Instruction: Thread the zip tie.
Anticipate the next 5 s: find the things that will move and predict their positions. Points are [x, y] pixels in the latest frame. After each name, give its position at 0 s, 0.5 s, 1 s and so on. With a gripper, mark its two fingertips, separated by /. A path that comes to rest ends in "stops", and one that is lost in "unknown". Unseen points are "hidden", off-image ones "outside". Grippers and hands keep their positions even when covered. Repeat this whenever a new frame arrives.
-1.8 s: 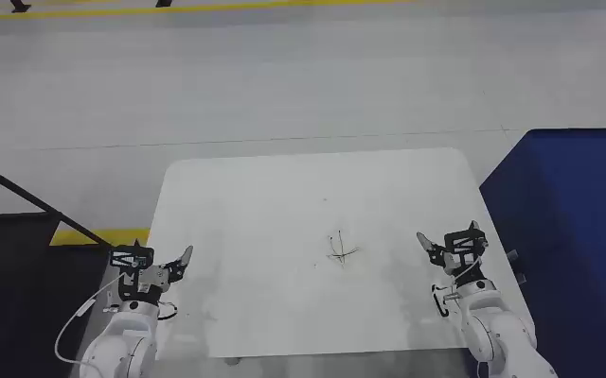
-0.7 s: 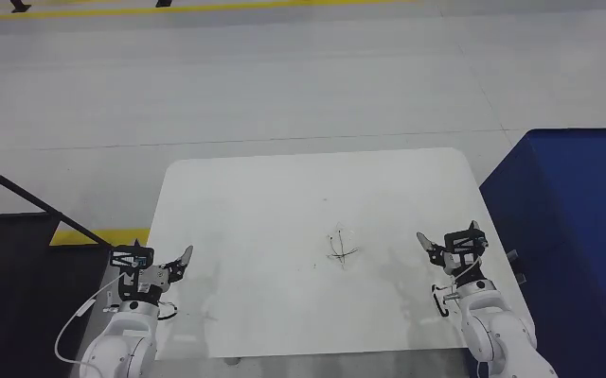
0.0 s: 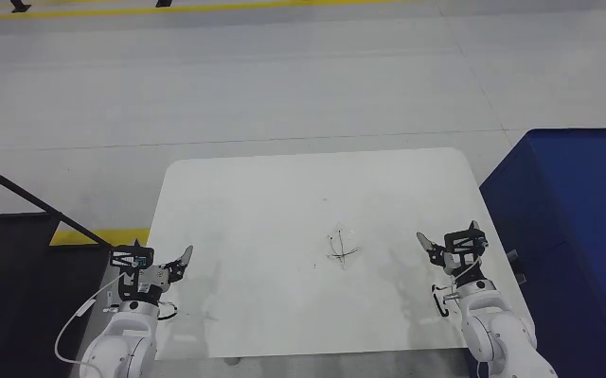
robot's left gripper: [135, 241]/[196, 247] [135, 241]/[196, 247] [135, 241]/[196, 247] [146, 223]/[206, 229] [154, 221]/[213, 231] [172, 221]/[227, 246] stops
robot's right gripper: [415, 235]/[472, 224] [382, 225]/[428, 198] [377, 223]/[419, 197] [377, 223]/[419, 197] [377, 223]/[419, 197] [348, 244]/[381, 202] [334, 258]/[363, 221] [315, 255]/[355, 233] [315, 255]/[355, 233] [315, 255]/[355, 233] [310, 241]/[352, 235]

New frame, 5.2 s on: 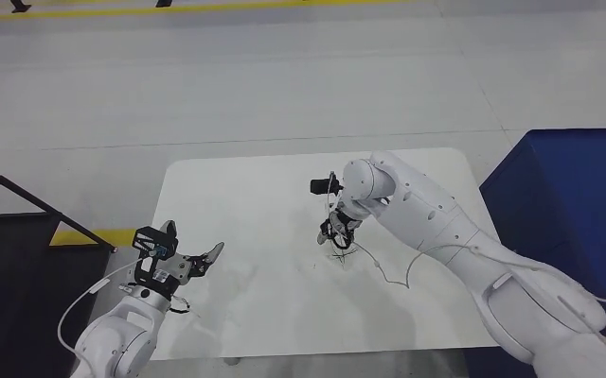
robot's right gripper: [316, 242]/[343, 238] [328, 247]/[337, 244] [326, 253]/[334, 251] [324, 255]/[334, 252] [326, 256]/[333, 253] [334, 250]/[334, 250] [334, 250]/[334, 250] [323, 252]/[335, 247] [325, 253]/[338, 248] [327, 255]/[338, 250] [331, 251]/[332, 251]

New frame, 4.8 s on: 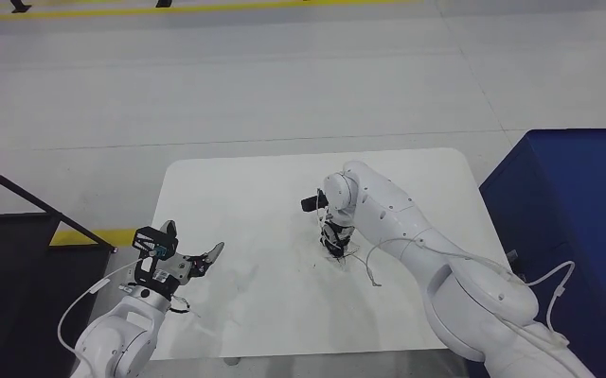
black zip tie: [335, 250] [339, 251] [341, 250] [339, 249] [338, 247] [337, 242] [335, 237] [332, 232] [334, 233] stops
robot's right gripper: [330, 253]/[334, 251] [335, 251]/[335, 251] [333, 248]/[334, 248] [330, 248]/[333, 247] [322, 246]/[334, 239] [325, 226]/[333, 222] [317, 216]/[331, 211] [314, 220]/[328, 215] [312, 224]/[327, 218] stops

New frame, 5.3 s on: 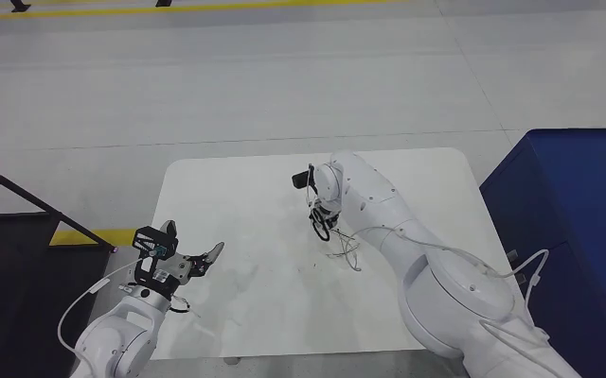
robot's left gripper: [172, 221]/[227, 246] [172, 221]/[227, 246] [172, 221]/[227, 246] [172, 221]/[227, 246] [172, 221]/[227, 246] [172, 221]/[227, 246] [172, 221]/[227, 246] [172, 221]/[227, 246] [172, 221]/[227, 246] [179, 223]/[232, 248] [200, 230]/[249, 257]
robot's right gripper: [315, 226]/[326, 222] [309, 221]/[318, 216] [301, 221]/[321, 202] [317, 238]/[331, 197] [318, 235]/[329, 212] [322, 238]/[328, 219] [323, 240]/[327, 223] [325, 234]/[326, 232] [323, 227]/[323, 227] [321, 216]/[322, 215] [328, 211]/[328, 211]

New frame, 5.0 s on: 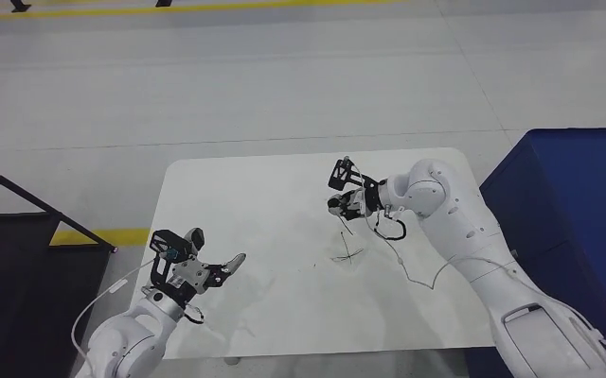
black zip tie: [343, 221] [342, 214] [331, 225] [325, 234] [323, 239] [323, 241] [321, 246] [321, 246] [322, 245] [321, 248] [315, 246]
robot's left gripper: [200, 230]/[249, 257] [269, 256]/[305, 287] [297, 265]/[325, 281] [311, 263]/[335, 275] [311, 243]/[334, 253] [321, 250]/[337, 256] [319, 245]/[332, 249] [325, 245]/[325, 245] [318, 245]/[325, 247] [325, 247]/[328, 248] [322, 245]/[323, 245]
robot's right gripper: [328, 211]/[328, 211] [333, 197]/[333, 196] [324, 208]/[324, 208] [319, 215]/[319, 215] [313, 226]/[313, 226] [312, 227]/[312, 227] [311, 232]/[311, 232] [309, 235]/[309, 234] [311, 231]/[311, 231] [306, 234]/[306, 233] [306, 230]/[306, 230]

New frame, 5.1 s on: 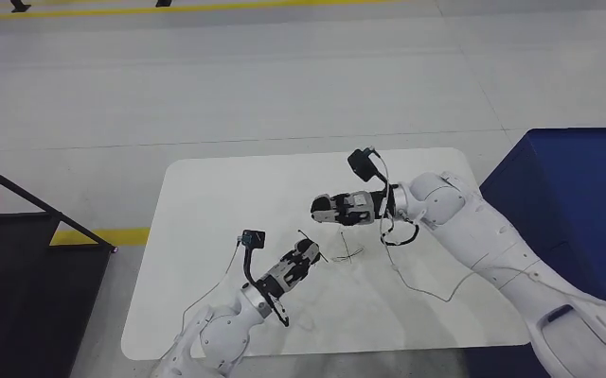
black zip tie: [313, 245] [302, 241] [296, 237] [294, 236] [294, 236] [294, 235] [295, 237] [298, 243] [300, 245] [303, 247] [305, 247]
robot's left gripper: [319, 244]/[319, 244] [312, 241]/[312, 241] [304, 236]/[304, 236] [301, 232]/[301, 232] [301, 231]/[301, 231] [303, 233]/[303, 233] [284, 232]/[300, 237] [272, 224]/[286, 227] [288, 225]/[289, 225] [290, 230]/[290, 230] [278, 235]/[293, 239]
robot's right gripper: [311, 219]/[310, 214] [333, 231]/[333, 195] [322, 239]/[315, 226] [306, 247]/[304, 242] [305, 248]/[304, 246] [305, 248]/[305, 248] [308, 243]/[308, 243] [307, 255]/[307, 255] [310, 258]/[310, 258] stops

